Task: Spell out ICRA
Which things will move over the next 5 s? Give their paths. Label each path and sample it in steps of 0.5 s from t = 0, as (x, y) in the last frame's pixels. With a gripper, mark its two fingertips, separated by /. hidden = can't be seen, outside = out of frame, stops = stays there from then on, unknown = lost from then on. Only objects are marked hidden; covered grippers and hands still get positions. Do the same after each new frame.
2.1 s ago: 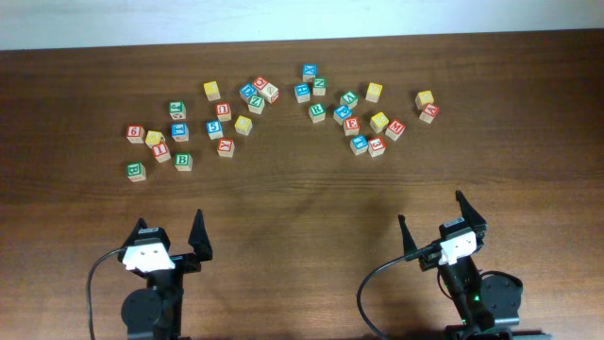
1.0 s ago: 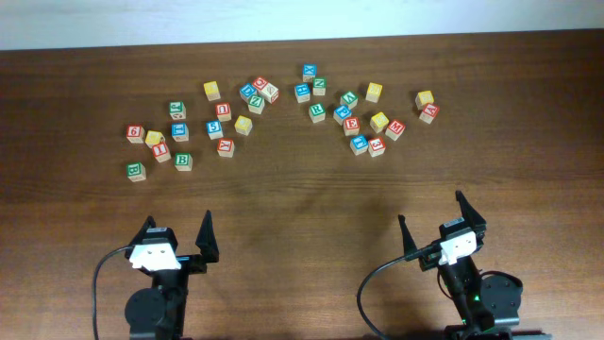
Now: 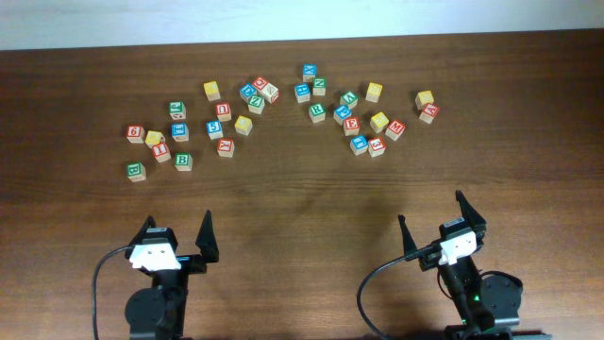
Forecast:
robot's left gripper: (153, 218)/(202, 213) (153, 218)/(202, 213) (153, 218)/(202, 213) (153, 218)/(202, 213) (153, 218)/(202, 213) (153, 218)/(202, 213) (153, 217)/(203, 212) (148, 208)/(207, 218) (63, 150)/(156, 166) (72, 23)/(155, 33) (100, 7)/(170, 13)

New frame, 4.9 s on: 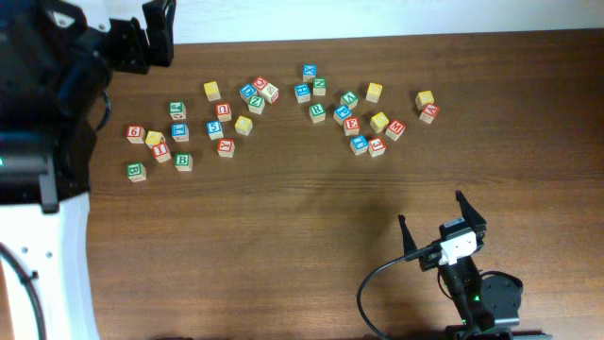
robot's left gripper: outside/(164, 3) (141, 34)/(141, 34) (135, 48)/(135, 48) (156, 96)/(156, 96) (149, 131)/(149, 131) (143, 138)/(147, 137) (142, 150)/(159, 143) (136, 155)/(167, 142) (131, 157)/(171, 140) (130, 156)/(172, 139) (136, 153)/(168, 140)

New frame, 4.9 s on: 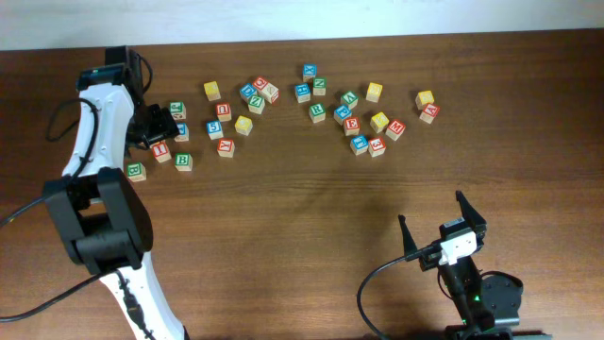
red letter I block: (161, 152) (162, 153) (163, 153) (162, 153) (162, 154) (162, 158) (162, 158) (162, 158) (173, 158) (188, 159) (204, 165)
robot's left gripper: (132, 154)/(169, 138) (144, 156)/(169, 145) (151, 157)/(166, 150) (151, 153)/(165, 147) (154, 154)/(163, 150) (152, 160)/(166, 154) (153, 158)/(165, 154) (153, 158)/(165, 153) (156, 158)/(162, 156) (151, 144)/(159, 140) (206, 161)/(214, 159)

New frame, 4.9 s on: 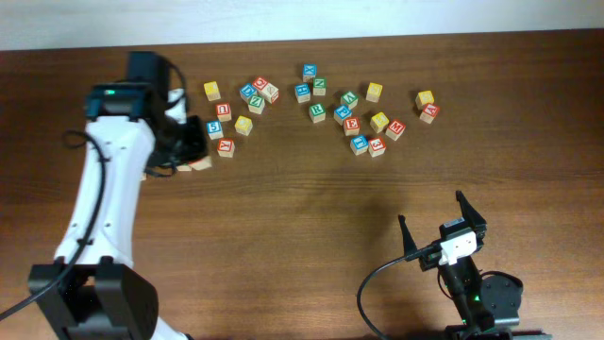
red letter I block: (199, 160) (226, 186) (228, 216) (227, 216) (229, 216) (229, 216) (229, 216) (229, 216) (228, 218) (226, 214) (226, 214)
robot's left gripper: (194, 157)/(202, 155) (223, 181)/(231, 180) (222, 214)/(229, 212) (220, 215)/(228, 214) (222, 214)/(229, 213) (222, 215)/(230, 214) (222, 215)/(229, 214) (222, 215)/(230, 214) (219, 218)/(232, 216) (217, 213)/(227, 212) (209, 210)/(223, 209)

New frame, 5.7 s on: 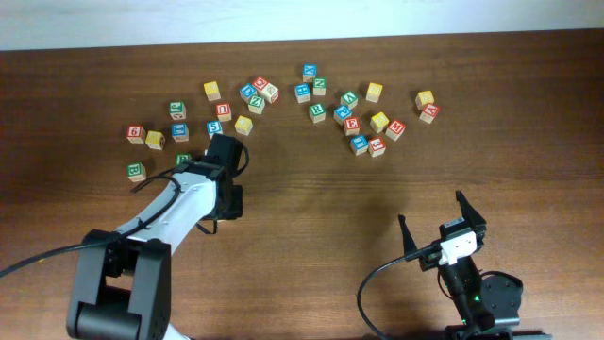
red letter I block: (225, 212) (225, 212) hidden hidden hidden (232, 179) (233, 179) (232, 181) (235, 183) (231, 195) (226, 206)
robot's left gripper: (210, 210)/(224, 210) (208, 210)/(224, 210) (210, 210)/(219, 210) (201, 209)/(227, 209) (206, 181)/(224, 181) (198, 169)/(224, 168) (221, 157)/(221, 157) (226, 157)/(226, 157) (233, 165)/(233, 165) (223, 189)/(223, 189) (217, 201)/(239, 198)

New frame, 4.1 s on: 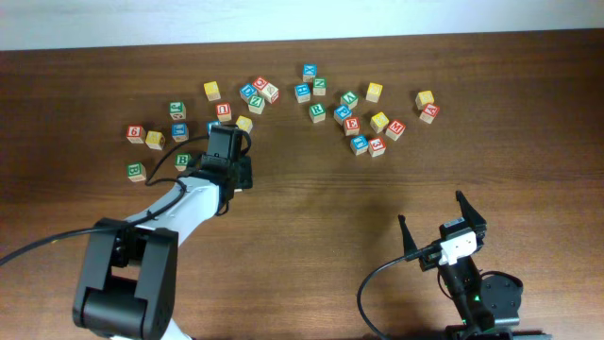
red letter I block: (236, 183) (230, 197) (226, 206) hidden hidden hidden hidden hidden (216, 219) (217, 219) hidden
robot's left gripper: (232, 168)/(232, 168) (220, 188)/(223, 188) (216, 205)/(240, 201) (213, 208)/(226, 206) (206, 203)/(226, 200) (209, 206)/(221, 205) (200, 221)/(221, 219) (200, 208)/(217, 206) (219, 216)/(219, 216) stops

